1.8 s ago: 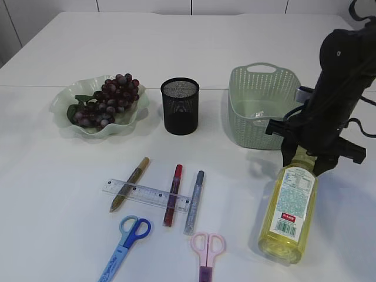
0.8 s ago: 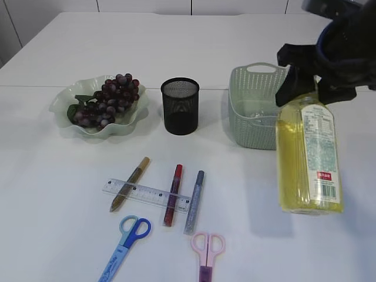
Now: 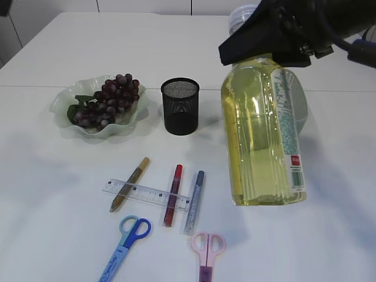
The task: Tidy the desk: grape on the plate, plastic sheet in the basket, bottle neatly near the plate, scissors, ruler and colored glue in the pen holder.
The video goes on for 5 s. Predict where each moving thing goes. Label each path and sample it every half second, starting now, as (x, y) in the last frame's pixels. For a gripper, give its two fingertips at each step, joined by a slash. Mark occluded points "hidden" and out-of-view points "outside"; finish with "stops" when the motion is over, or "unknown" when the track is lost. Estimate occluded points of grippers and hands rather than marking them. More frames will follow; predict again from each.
bottle of yellow tea: (261, 120) (242, 107) (237, 100) (229, 88) (219, 79) (207, 86) (207, 86) (207, 86) (208, 86) (211, 88) (215, 93)
robot's left gripper: (1, 10)/(10, 4) (61, 46)/(63, 46) (93, 90)/(98, 94) (104, 82)/(111, 79) (117, 86)/(119, 79) (134, 107)/(135, 104) (140, 108)/(140, 96) (164, 102)/(164, 90) (179, 103)/(181, 93) (204, 106)/(208, 99) (217, 109)/(222, 103)
robot's right gripper: (226, 56)/(241, 64) (207, 27)/(218, 41) (203, 16)/(213, 29) outside/(207, 9) outside outside/(184, 1) outside/(184, 1) outside/(184, 1) outside/(184, 1) outside/(186, 5) outside/(187, 10)

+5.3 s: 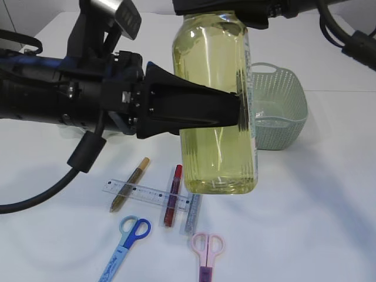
bottle of yellow tea: (216, 94) (214, 93) (212, 93) (209, 95) (204, 94) (197, 92) (178, 94) (162, 111) (142, 132) (116, 149) (76, 157)
robot's left gripper: (224, 110)/(230, 107) (221, 105)/(224, 102) (220, 105)/(223, 102) (216, 106)/(220, 105) (213, 104)/(217, 103) (209, 104)/(214, 103) (192, 108)/(195, 108) (169, 128)/(175, 130) (150, 154)/(158, 161) (122, 159)/(133, 167) (76, 170)/(94, 175)
robot's right gripper: outside/(186, 10) outside/(186, 8) outside/(186, 8) outside outside/(192, 21) outside/(192, 23) (176, 2)/(193, 24) (213, 81)/(232, 80) (249, 114)/(271, 106) (274, 126)/(297, 115) (290, 125)/(316, 112)

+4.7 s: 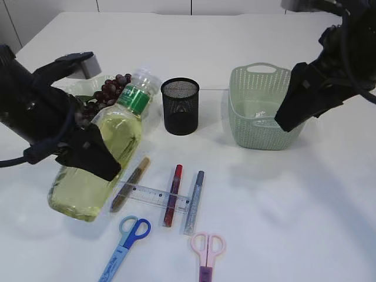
bottle of yellow tea: (101, 153) (56, 160) (19, 146) (3, 112) (4, 93) (11, 91) (15, 79) (27, 89) (36, 85) (41, 89) (49, 98)
robot's left gripper: (103, 162)/(116, 169) (51, 172)/(72, 174) (7, 168)/(33, 168) outside/(13, 131) outside/(22, 114) (4, 108)/(29, 106) (9, 95)/(34, 93) (25, 103)/(48, 105) (36, 97)/(59, 101) (43, 100)/(65, 104) (46, 105)/(67, 109)
robot's right gripper: (282, 124)/(307, 112) (295, 126)/(322, 112) (308, 126)/(338, 113) (347, 114)/outside (351, 125)/outside (339, 118)/outside (336, 111)/(375, 99) (331, 113)/(369, 97) (317, 128)/(352, 111) (333, 118)/(371, 109) (313, 136)/(347, 130)

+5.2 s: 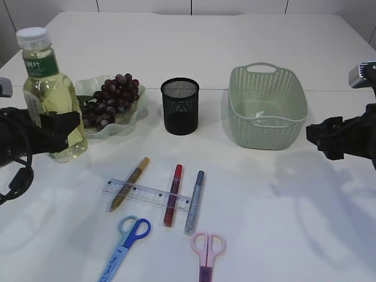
bottle of yellow tea: (53, 103) (55, 112) (57, 121) (59, 129) (60, 131) (61, 131) (63, 132) (63, 132) (63, 132) (61, 133) (59, 135)
robot's left gripper: (54, 113)/(75, 116) (60, 131)/(80, 132) (57, 135)/(77, 136) (59, 137)/(78, 138) (60, 139)/(80, 140) (60, 138)/(80, 139) (61, 138)/(84, 140) (61, 138)/(85, 140) (59, 138)/(85, 140) (58, 136)/(86, 139) (50, 127)/(79, 129)
robot's right gripper: (311, 134)/(345, 128) (304, 121)/(337, 114) (302, 119)/(335, 110) (302, 118)/(335, 110) (302, 118)/(335, 110) (301, 117)/(334, 109) (301, 116)/(333, 107) (301, 116)/(333, 107) (300, 115)/(333, 106) stops

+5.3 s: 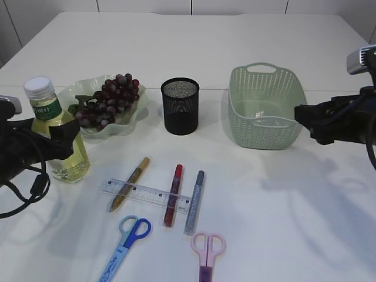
robot's left gripper: (48, 122)/(77, 125) (38, 95)/(67, 97) (20, 69)/(51, 71) outside/(24, 48) outside outside outside outside outside outside/(4, 135) (58, 169)/(80, 183)
robot's right gripper: (299, 113)/(332, 104) (298, 116)/(330, 105) (314, 115)/(348, 103) (355, 148)/outside (372, 226)/outside (369, 263)/outside outside (375, 245)/outside outside outside outside

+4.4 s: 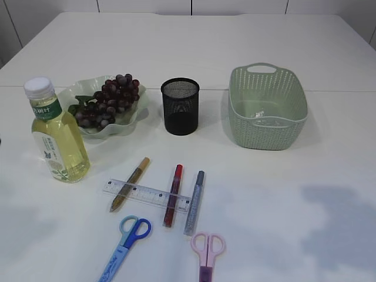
robot's left gripper: outside (42, 140)/(61, 153) (79, 215)/(104, 224) (102, 230)/(127, 238) (108, 240)/(132, 248) (112, 233)/(134, 241) (110, 238)/(131, 246) (109, 237)/(130, 245) (109, 246)/(130, 254) (114, 244)/(133, 251) (117, 242)/(135, 249)

